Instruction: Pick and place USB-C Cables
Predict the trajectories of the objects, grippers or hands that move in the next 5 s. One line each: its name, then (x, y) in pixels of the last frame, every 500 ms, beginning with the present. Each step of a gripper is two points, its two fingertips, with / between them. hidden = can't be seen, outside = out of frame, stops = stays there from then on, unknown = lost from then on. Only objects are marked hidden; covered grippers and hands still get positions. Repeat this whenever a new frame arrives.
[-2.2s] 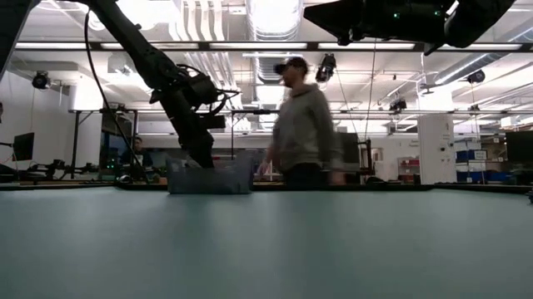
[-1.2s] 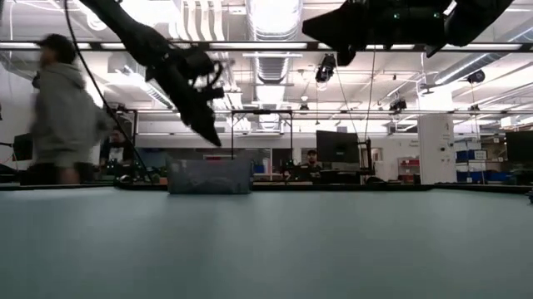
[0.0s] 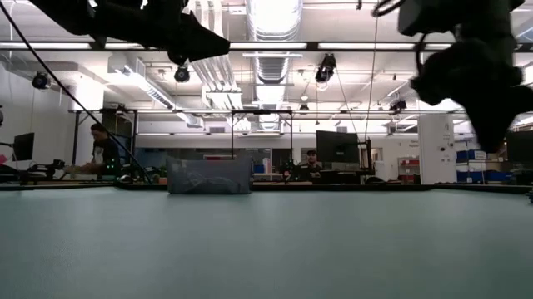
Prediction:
dark bundled USB-C cable: (531, 196) (531, 196) (531, 196) (530, 196) (525, 195) (517, 190) (482, 165) (417, 127) (340, 75) (306, 44) (294, 35)
robot's left gripper: (227, 48)/(228, 43) (228, 52)/(229, 47) (228, 52)/(229, 48) (228, 52)/(229, 48) (228, 52)/(229, 48) (228, 52)/(229, 48) (228, 51)/(229, 46) (230, 38)/(231, 32) (232, 25)/(232, 16) (240, 18)/(238, 8) (260, 36)/(260, 24)
robot's right gripper: (490, 146)/(493, 148) outside outside outside outside outside (484, 164)/(485, 164) (392, 121)/(392, 121) (333, 75)/(333, 76) (297, 41)/(297, 41) (288, 24)/(288, 25)

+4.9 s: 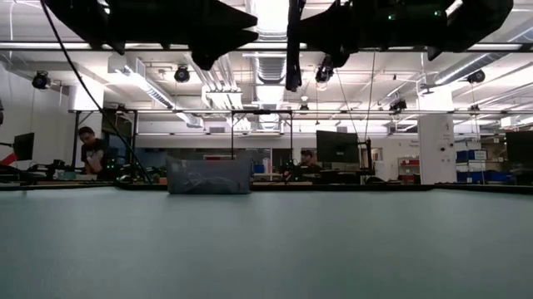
dark bundled USB-C cable: (294, 35) (293, 33) (293, 32) (293, 31) (293, 30) (294, 31) (287, 31) (272, 26) (251, 41) (229, 58) (205, 92)
robot's left gripper: (255, 33)/(255, 21) (275, 39)/(276, 26) (294, 41)/(295, 27) (298, 37)/(299, 24) (298, 34)/(299, 32) (299, 34)/(299, 32) (297, 43)/(297, 41) (278, 33)/(278, 31) (255, 39)/(255, 38) (230, 65)/(230, 64) (198, 102)/(197, 102)
robot's right gripper: (289, 30)/(288, 30) (288, 21)/(288, 21) (288, 20)/(288, 21) (288, 20)/(288, 20) (288, 20)/(288, 21) (289, 15)/(288, 24) (303, 6)/(301, 18) (322, 7)/(319, 18) (336, 1)/(331, 12) stops

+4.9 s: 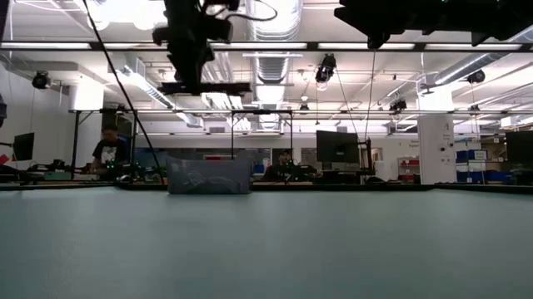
dark bundled USB-C cable: (205, 88) (207, 108) (214, 129) (216, 142) (217, 152) (217, 154) (215, 156) (211, 160) (209, 161) stops
robot's left gripper: (197, 95)/(197, 95) (199, 120)/(199, 121) (207, 131)/(207, 131) (213, 148)/(212, 148) (209, 156)/(208, 156) (210, 157)/(210, 157) (209, 157)/(209, 158) (209, 163)/(209, 163) (208, 164)/(207, 165) (209, 167)/(209, 168) (208, 171)/(208, 171)

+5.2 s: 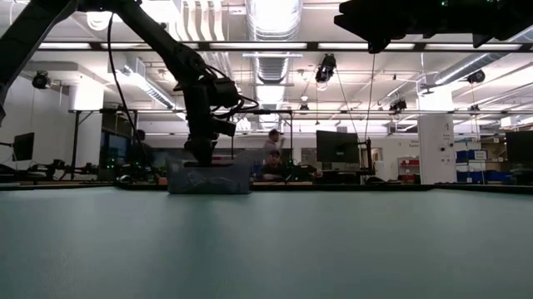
robot's left gripper: (209, 171)/(208, 171) (208, 166)/(207, 169) (221, 128)/(222, 130) (234, 104)/(236, 104) (215, 111)/(216, 110) (136, 142)/(137, 139) (60, 139)/(63, 136) outside outside outside outside
robot's right gripper: (339, 10)/(334, 20) (339, 10)/(334, 20) (339, 10)/(334, 20) (339, 10)/(334, 20) (339, 10)/(334, 20) (339, 2)/(334, 11) outside/(335, 1) outside outside stops

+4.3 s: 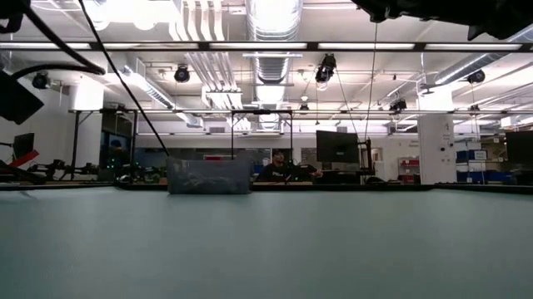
light blue bundled USB-C cable: hidden hidden hidden hidden hidden (22, 154) (79, 142) (161, 119) (215, 94) (237, 94) (235, 114)
robot's left gripper: outside outside outside outside outside outside (110, 138)/(110, 138) (179, 124)/(179, 124) (230, 82)/(230, 82) (246, 80)/(246, 80) (246, 114)/(246, 114)

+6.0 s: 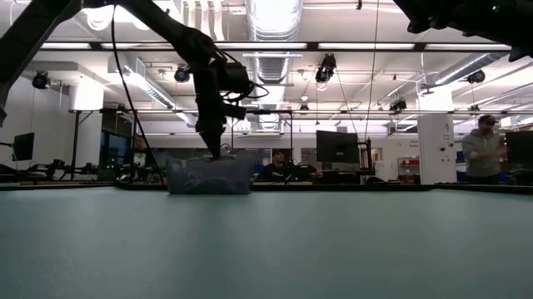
light blue bundled USB-C cable: (212, 159) (212, 170) stops
robot's left gripper: (217, 156)/(217, 156) (218, 165)/(218, 166) (219, 168)/(219, 168) (219, 167)/(219, 168) (223, 165)/(222, 167) (226, 161)/(226, 163) (250, 127)/(250, 128) (242, 79)/(240, 77) (191, 70)/(189, 68) (148, 75)/(148, 75) (128, 68)/(128, 68)
robot's right gripper: outside outside outside outside outside outside outside/(384, 0) (394, 13)/(389, 16) (394, 22)/(390, 25) (392, 25)/(389, 28) (391, 26)/(389, 28)

